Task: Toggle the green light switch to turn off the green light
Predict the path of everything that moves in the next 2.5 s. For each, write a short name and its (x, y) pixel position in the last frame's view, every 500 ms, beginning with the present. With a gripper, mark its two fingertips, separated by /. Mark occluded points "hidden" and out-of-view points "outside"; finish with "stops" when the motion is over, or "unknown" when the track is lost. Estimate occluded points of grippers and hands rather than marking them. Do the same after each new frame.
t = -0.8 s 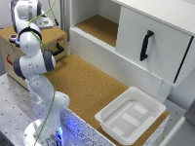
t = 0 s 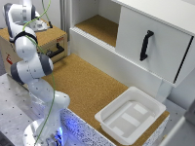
gripper: (31, 33)/(23, 35) (25, 35)/(24, 35) (27, 36)/(27, 36) (28, 39)/(28, 39) (28, 40)/(28, 40) (26, 39)/(26, 39)

